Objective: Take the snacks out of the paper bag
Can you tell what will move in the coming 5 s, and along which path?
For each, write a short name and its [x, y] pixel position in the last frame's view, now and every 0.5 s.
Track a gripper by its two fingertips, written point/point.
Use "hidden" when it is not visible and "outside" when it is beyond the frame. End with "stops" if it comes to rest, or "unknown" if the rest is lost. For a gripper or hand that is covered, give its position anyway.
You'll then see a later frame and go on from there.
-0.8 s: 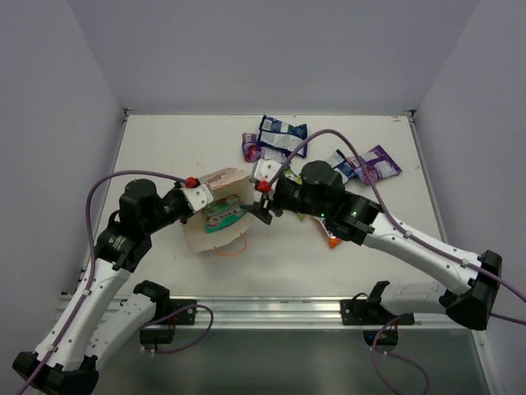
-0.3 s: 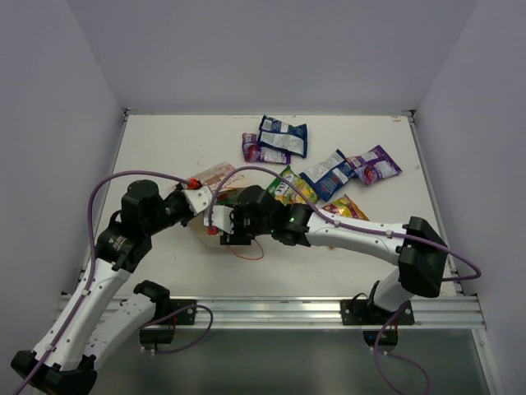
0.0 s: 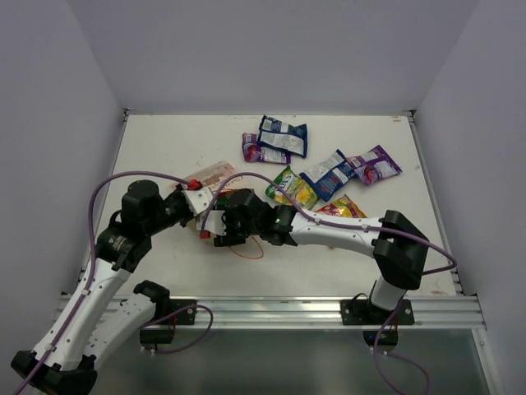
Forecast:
paper bag with orange handles: [216, 204] [213, 202] [211, 202] [213, 204] [213, 204] [213, 205] [218, 210] [223, 207] [222, 197] [215, 187] [209, 183]
teal Fox's candy packet: [224, 207] [222, 207] [220, 207] [219, 207] [217, 208] [215, 208] hidden [219, 224] [252, 215] [276, 208] [272, 223]
robot's left gripper: [207, 196]/[207, 196] [205, 196]/[205, 196] [205, 195]/[205, 195] [204, 191]/[204, 191] [208, 192]/[208, 192] [209, 192]/[209, 192] [207, 192]/[207, 192] [206, 185]/[206, 185] [203, 180]/[203, 180] [198, 174]/[198, 174] [193, 164]/[193, 164]
robot's right gripper: [224, 234]/[223, 216] [228, 231]/[227, 212] [228, 221]/[228, 202] [233, 224]/[233, 205] [230, 225]/[230, 205] [227, 214]/[227, 208] [229, 212]/[229, 212] [238, 212]/[238, 211] [280, 189]/[280, 188] [305, 175]/[305, 175] [282, 220]/[283, 219]

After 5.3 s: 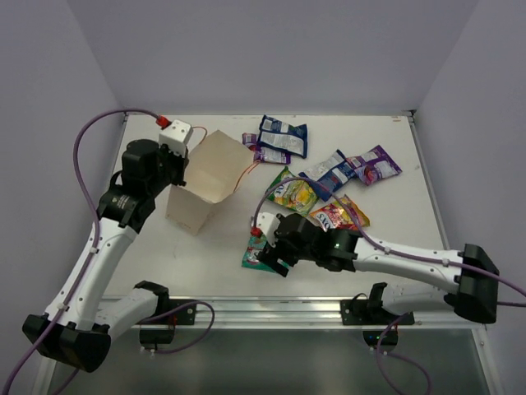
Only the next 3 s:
paper bag with orange handles: [207, 179] [196, 168] [190, 164] stops
robot's left gripper: [187, 160]/[187, 160] [168, 146]/[168, 146] [161, 144]/[165, 144] [139, 146]/[168, 144] [108, 151]/[148, 150] [81, 161]/[126, 157] [79, 162]/[124, 158]
robot's right gripper: [268, 263]/[279, 238] [282, 236]/[303, 210] [287, 240]/[308, 214] [289, 236]/[313, 212] [337, 164]/[372, 159] [434, 168]/[476, 174] [450, 186]/[494, 189]

